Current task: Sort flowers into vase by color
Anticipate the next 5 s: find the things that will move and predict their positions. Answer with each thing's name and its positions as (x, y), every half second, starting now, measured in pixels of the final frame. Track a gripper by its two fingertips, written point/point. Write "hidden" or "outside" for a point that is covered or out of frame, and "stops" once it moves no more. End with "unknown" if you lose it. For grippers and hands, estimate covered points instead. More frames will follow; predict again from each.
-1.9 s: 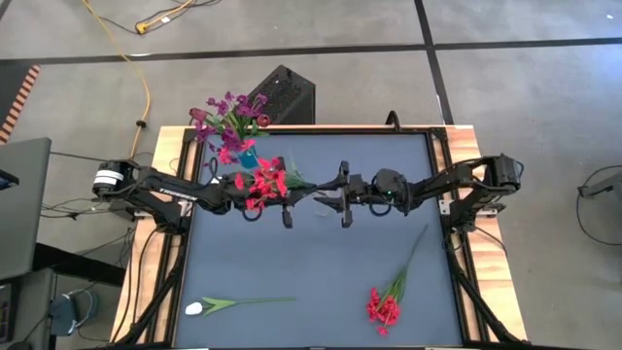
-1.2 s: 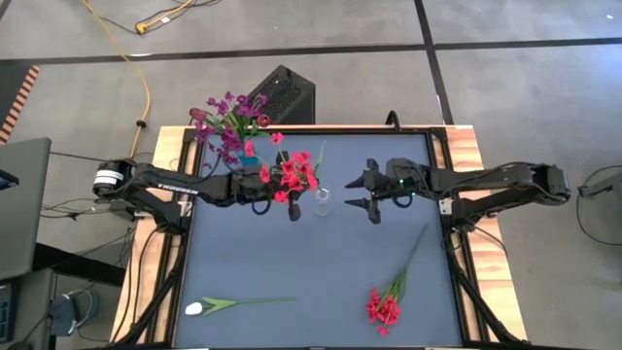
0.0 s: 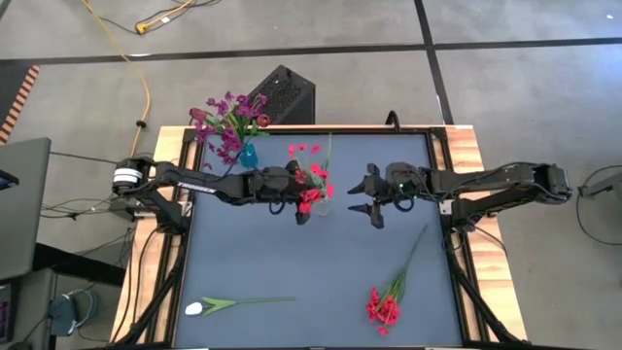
red flower bunch: (312, 179) (307, 182) (305, 181) (304, 179) (302, 175) (301, 167) stops
red flower bunch: (393, 291) (393, 291) (393, 291) (393, 291) (393, 291) (393, 291) (393, 291) (379, 291) (367, 278) (379, 244) (383, 217)
robot's left gripper: (322, 187)/(324, 195) (306, 185)/(308, 198) (292, 180)/(293, 193) (266, 173)/(269, 187) (260, 190)/(263, 202) (268, 201)/(270, 213) (273, 200)/(275, 213) (273, 200)/(275, 213) (275, 202)/(277, 215) (284, 218)/(282, 231) (284, 215)/(283, 227)
robot's right gripper: (348, 209)/(348, 194) (349, 209)/(349, 195) (349, 210)/(349, 195) (361, 222)/(359, 207) (393, 246)/(386, 231) (406, 267)/(395, 254) (422, 263)/(410, 252) (411, 259)/(410, 258) (385, 263)/(385, 262) (361, 238)/(361, 237) (356, 211)/(356, 210)

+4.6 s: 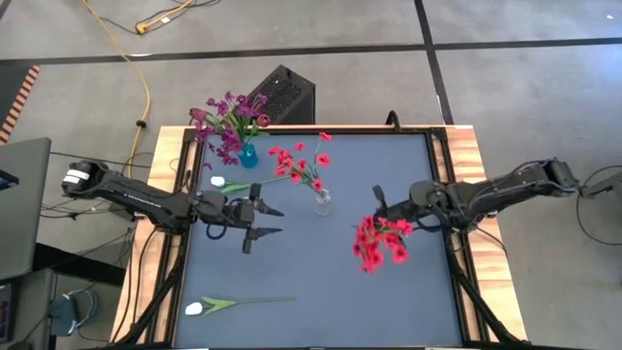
red flower bunch: (301, 166) (301, 166) (301, 166) (301, 166) (301, 166) (301, 166) (302, 168) (304, 174) (305, 181) (302, 187) (299, 183)
red flower bunch: (383, 236) (383, 212) (382, 187) (379, 169) (377, 165) (373, 162) (363, 160) (351, 162) (340, 164) (330, 168) (334, 172)
robot's right gripper: (358, 232)/(358, 231) (356, 206)/(355, 206) (344, 195)/(344, 194) (342, 180)/(342, 180) (341, 180)/(341, 179) (341, 180)/(341, 179) (332, 179)/(332, 178) (330, 182)/(330, 181) (325, 188)/(325, 186) (323, 190)/(323, 184) (338, 197)/(339, 185)

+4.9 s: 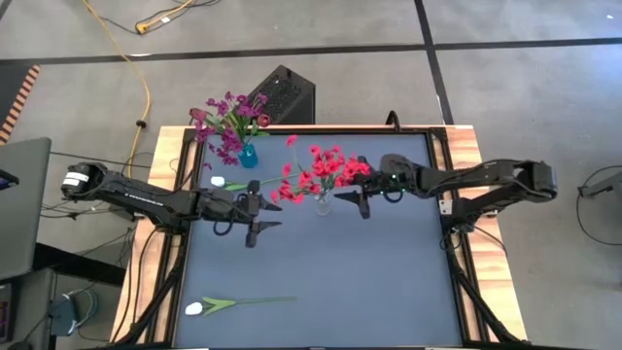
white tulip: (252, 183) (252, 183) (251, 188) (250, 194) (250, 199) (247, 210) (242, 237) (255, 258) (290, 263) (305, 265) (311, 264)
robot's left gripper: (282, 210)/(282, 222) (280, 193)/(283, 204) (280, 177)/(284, 185) (275, 179)/(279, 187) (279, 193)/(279, 193) (282, 205)/(282, 205) (264, 240)/(264, 240) (278, 271)/(278, 271) (317, 275)/(317, 275) (335, 270)/(335, 270) (337, 269)/(337, 269)
robot's right gripper: (335, 196)/(335, 185) (351, 199)/(351, 188) (352, 207)/(352, 195) (353, 207)/(352, 195) (353, 210)/(353, 198) (353, 209)/(352, 198) (350, 230)/(347, 218) (345, 262)/(343, 253) (352, 280)/(352, 272) stops

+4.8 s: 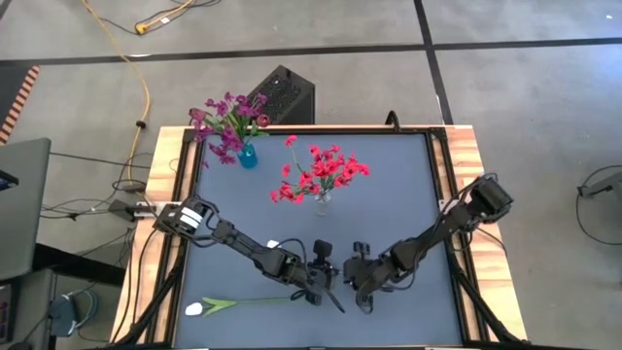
red flower bunch: (299, 183) (299, 183) (299, 183) (299, 183) (299, 183) (299, 183) (299, 183) (299, 183) (301, 181) (303, 181) (312, 179)
white tulip: (307, 264) (317, 262) (317, 267) (318, 282) (288, 281) (279, 262) (281, 241) (284, 221) (299, 214) (305, 215) (305, 207)
robot's left gripper: (336, 269)/(336, 269) (338, 268)/(338, 269) (323, 254)/(322, 263) (293, 249)/(292, 258) (295, 253)/(293, 263) (308, 260)/(306, 270) (307, 265)/(307, 265) (312, 232)/(312, 232) (319, 208)/(319, 208) (319, 206)/(319, 206) (319, 202)/(319, 202)
robot's right gripper: (347, 280)/(347, 271) (356, 272)/(356, 272) (368, 274)/(368, 273) (363, 282)/(362, 282) (330, 285)/(330, 285) (316, 268)/(316, 268) (316, 266)/(315, 265) (335, 260)/(334, 245) (351, 246)/(354, 232) stops

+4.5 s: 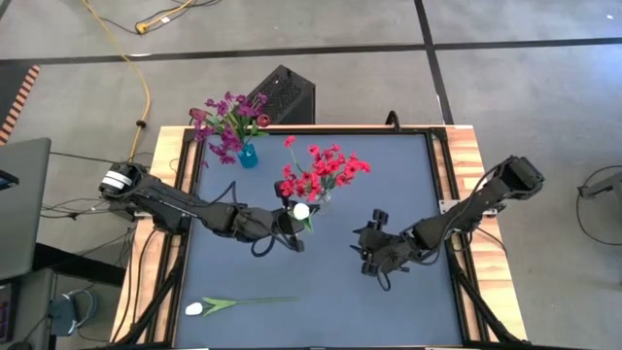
red flower bunch: (303, 181) (312, 179) (320, 177) (326, 176) (321, 180) (314, 184) (313, 186) (314, 187) (313, 191) stops
red flower bunch: (335, 171) (338, 166) (342, 161) (342, 156) (333, 156) (324, 158) (327, 160) (336, 166) (338, 171) (340, 172) (344, 172)
white tulip: (305, 215) (305, 207) (304, 199) (305, 192) (307, 190) (309, 187) (311, 179) (312, 174) (315, 175) (316, 177) (317, 179)
robot's left gripper: (319, 206)/(319, 206) (319, 202)/(319, 202) (318, 198)/(318, 198) (317, 194)/(317, 194) (318, 194)/(318, 194) (317, 193)/(317, 193) (316, 191)/(316, 191) (317, 194)/(317, 194) (315, 192)/(315, 192) (318, 195)/(318, 195) (320, 198)/(320, 198)

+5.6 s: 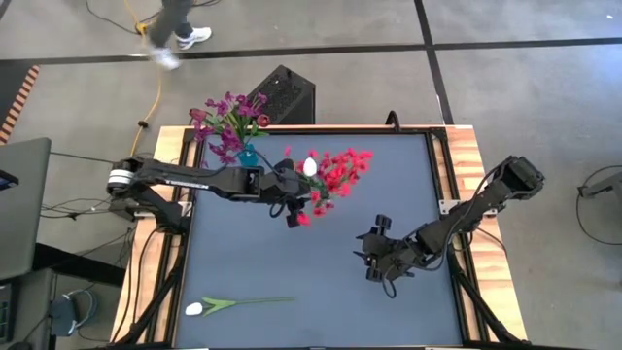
white tulip: (233, 304) (233, 304) (233, 304) (233, 304) (233, 304) (232, 304) (252, 300) (277, 295) (292, 291) stops
robot's left gripper: (310, 190)/(312, 198) (280, 193)/(282, 201) (258, 236)/(257, 245) (247, 288)/(246, 297) (243, 299)/(242, 308) (237, 302)/(237, 303) (270, 292)/(270, 292) (308, 289)/(308, 289) (311, 282)/(311, 282) stops
robot's right gripper: (354, 252)/(357, 238) (355, 252)/(357, 238) (352, 254)/(355, 240) (349, 264)/(351, 250) (352, 275)/(353, 261) (355, 282)/(356, 270) (360, 298)/(358, 286) (363, 302)/(359, 292) (341, 288)/(337, 279) (325, 276)/(322, 269) (324, 268)/(323, 265)

